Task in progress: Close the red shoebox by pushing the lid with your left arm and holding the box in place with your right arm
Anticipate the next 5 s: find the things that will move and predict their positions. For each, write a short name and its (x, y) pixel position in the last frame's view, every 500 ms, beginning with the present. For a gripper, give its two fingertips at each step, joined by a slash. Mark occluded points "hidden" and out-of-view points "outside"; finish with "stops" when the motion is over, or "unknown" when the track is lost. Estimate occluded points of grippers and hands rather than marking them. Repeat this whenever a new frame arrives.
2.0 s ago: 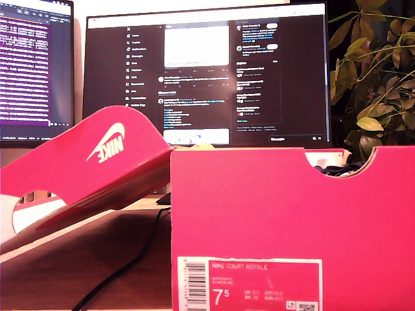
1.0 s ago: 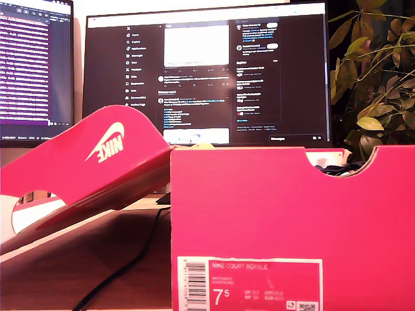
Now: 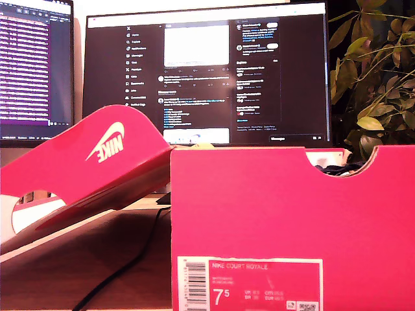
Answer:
red Nike shoebox: (243, 215) (241, 206) (239, 196) (243, 196) (250, 199) (256, 202) (257, 199) (257, 196) (266, 196) (281, 199) (280, 221)
left gripper: outside outside outside outside outside (16, 18)/(19, 5) outside outside outside outside (21, 20)/(97, 0)

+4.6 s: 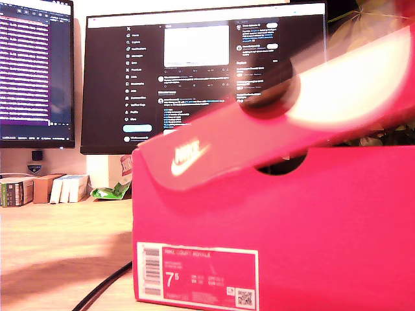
red Nike shoebox: (284, 200) (279, 227) stops
left gripper: outside (21, 20)/(97, 0) (10, 25)/(118, 1) outside outside outside outside outside outside outside outside

